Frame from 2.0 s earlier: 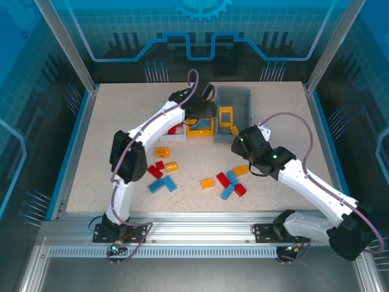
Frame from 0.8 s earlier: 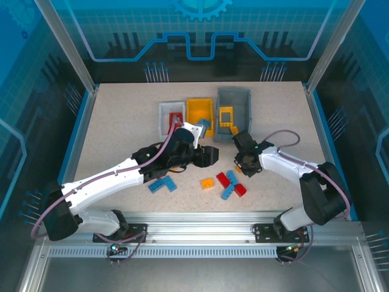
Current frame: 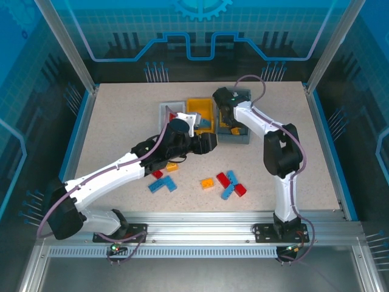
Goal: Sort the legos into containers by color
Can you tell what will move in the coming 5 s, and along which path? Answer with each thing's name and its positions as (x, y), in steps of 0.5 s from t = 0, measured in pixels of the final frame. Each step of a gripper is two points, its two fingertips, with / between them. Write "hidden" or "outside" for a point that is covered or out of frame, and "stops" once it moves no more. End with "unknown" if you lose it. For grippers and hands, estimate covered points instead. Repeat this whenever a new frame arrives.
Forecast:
long yellow brick: (236, 124) (241, 128) stops
long red brick: (155, 172) (155, 172) (155, 172) (155, 172) (155, 172) (156, 165) (159, 149) (162, 133) (164, 128) (165, 126) (167, 124)
robot's left gripper: (202, 137)/(215, 138) (204, 137)/(217, 138) (170, 147)/(184, 143) (139, 175)/(151, 166) (144, 175)/(153, 165) (148, 175)/(156, 166) (151, 172)/(154, 168) (156, 136)/(159, 134) (164, 112)/(169, 112) (163, 112)/(168, 112) (166, 114)/(175, 115)
robot's right gripper: (237, 121)/(242, 122) (234, 122)/(244, 124) (229, 113)/(241, 115) (180, 173)/(191, 166) (175, 177)/(185, 170) (175, 177)/(185, 170) (176, 175)/(186, 169) (199, 145)/(211, 142) (190, 130)/(203, 128) (176, 128)/(188, 126) (181, 133)/(192, 131)

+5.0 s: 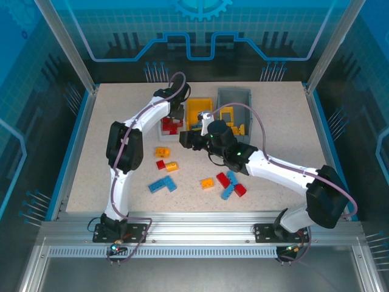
yellow brick: (207, 183) hidden hidden hidden (213, 177) hidden (237, 121) stops
robot's left gripper: (166, 114)/(175, 115) (160, 116)/(174, 115) (170, 170)/(181, 167) (174, 180)/(184, 177) (177, 178)/(187, 175) (189, 173)/(201, 172) (209, 144)/(222, 144) (210, 143)/(223, 143) (200, 147)/(213, 147) (176, 155)/(190, 153) (149, 164)/(165, 158)
robot's right gripper: (181, 133)/(193, 131) (191, 155)/(204, 150) (202, 191)/(213, 177) (205, 185)/(214, 174) (207, 176)/(212, 172) (222, 140)/(228, 138) (232, 112)/(238, 111) (233, 114)/(244, 113) (235, 100)/(247, 99) (223, 135)/(237, 132) (189, 182)/(200, 173)

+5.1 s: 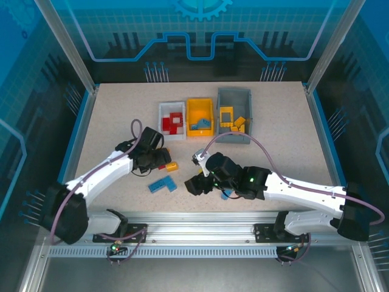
small red square brick: (160, 165) (160, 165) hidden hidden hidden (179, 130) stops
blue brick: hidden hidden hidden (232, 178) (232, 178) (232, 178) (232, 178) (232, 178) (235, 177) hidden (198, 117)
robot's left gripper: (150, 165)/(166, 159) (154, 165)/(166, 160) (156, 166)/(161, 163) (154, 141)/(161, 139) (172, 128)/(177, 126) (171, 129)/(181, 125) (175, 135)/(186, 132) (184, 165)/(195, 163) (187, 164)/(197, 162) (180, 152)/(192, 151) (183, 136)/(196, 135)
robot's right gripper: (187, 182)/(199, 172) (185, 179)/(197, 170) (185, 179)/(197, 169) (191, 157)/(204, 151) (192, 136)/(206, 134) (193, 139)/(207, 137) (220, 162)/(235, 161) (228, 176)/(238, 174) (232, 175)/(237, 174) (215, 147)/(220, 146) (194, 116)/(197, 116)

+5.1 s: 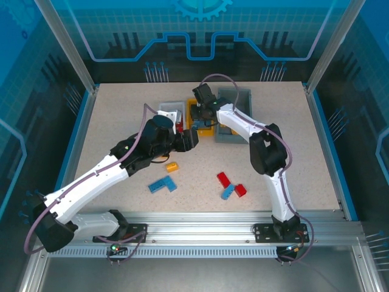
long red brick: (224, 180) (224, 180) (224, 180) (224, 180) (224, 180) (224, 180) (202, 155) (168, 117) (168, 117) (165, 117) (164, 116)
robot's left gripper: (183, 136)/(196, 135) (181, 141)/(194, 141) (173, 147)/(187, 146) (199, 177)/(213, 174) (216, 182)/(229, 176) (221, 182)/(225, 180) (200, 157)/(204, 154) (167, 116)/(171, 115) (164, 114)/(170, 114) (161, 109)/(171, 108) (140, 131)/(154, 127)
robot's right gripper: (194, 114)/(197, 114) (192, 113)/(200, 114) (194, 109)/(204, 108) (223, 168)/(237, 163) (237, 173)/(252, 168) (239, 172)/(255, 167) (224, 175)/(239, 168) (192, 153)/(205, 148) (187, 145)/(199, 140) (189, 145)/(202, 141) (170, 158)/(184, 149)

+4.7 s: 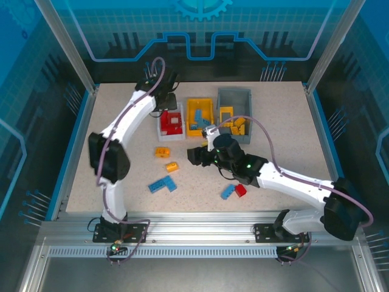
chunky yellow brick: (162, 152) hidden hidden hidden (177, 143) (225, 110) (232, 113) (238, 115) stops
robot's left gripper: (159, 107)/(170, 105) (132, 150)/(146, 144) (126, 168)/(139, 161) (126, 170)/(139, 163) (135, 167)/(148, 160) (184, 143)/(197, 140) (209, 138)/(222, 138) (205, 142)/(218, 143) (203, 149)/(217, 151) (227, 174)/(239, 186) (237, 180)/(247, 194)
robot's right gripper: (189, 149)/(202, 145) (163, 161)/(177, 150) (162, 159)/(174, 146) (160, 157)/(166, 150) (169, 153)/(173, 148) (227, 112)/(234, 111) (237, 110)/(244, 111) (232, 110)/(243, 111) (234, 94)/(246, 95) (253, 146)/(270, 149) (255, 161)/(271, 157)

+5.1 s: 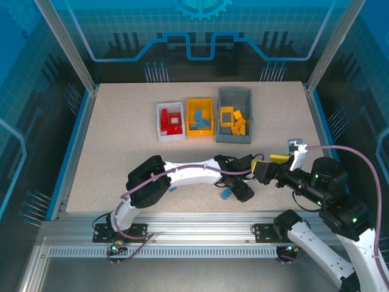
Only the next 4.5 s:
robot's left gripper: (237, 181)/(246, 195) (238, 186)/(242, 193) (223, 157)/(230, 162) (162, 127)/(171, 128) (165, 124)/(174, 125) (164, 116)/(177, 116) (138, 131)/(153, 129) (123, 172)/(137, 168) (130, 183)/(142, 178) (158, 157)/(169, 151)
robot's right gripper: (254, 161)/(270, 157) (253, 160)/(269, 157) (247, 159)/(261, 155) (188, 164)/(203, 156) (182, 160)/(198, 153) (185, 164)/(202, 155) (172, 196)/(186, 184) (169, 190)/(178, 184) (180, 181)/(185, 177) (197, 119)/(203, 119)

